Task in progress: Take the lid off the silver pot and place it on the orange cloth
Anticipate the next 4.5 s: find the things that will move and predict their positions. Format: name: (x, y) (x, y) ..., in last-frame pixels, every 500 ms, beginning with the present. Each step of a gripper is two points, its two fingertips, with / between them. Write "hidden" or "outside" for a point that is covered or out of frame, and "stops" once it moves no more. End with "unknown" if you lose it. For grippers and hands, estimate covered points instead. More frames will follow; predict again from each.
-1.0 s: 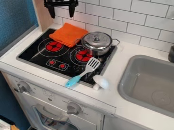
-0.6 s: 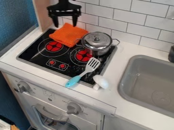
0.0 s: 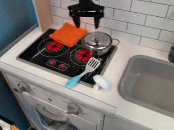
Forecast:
silver pot lid: (97, 40) (97, 40) (97, 40) (97, 41) (97, 41) (87, 27) (71, 23) (62, 29) (65, 35) (67, 35)
black robot gripper: (78, 28)/(97, 28) (86, 31)/(104, 33) (86, 38)/(104, 41) (92, 39)/(100, 40) (93, 40)/(99, 40) (83, 26)/(89, 26) (68, 22)/(74, 22) (58, 28)/(65, 27) (62, 34)/(68, 33) (64, 33)/(70, 33)

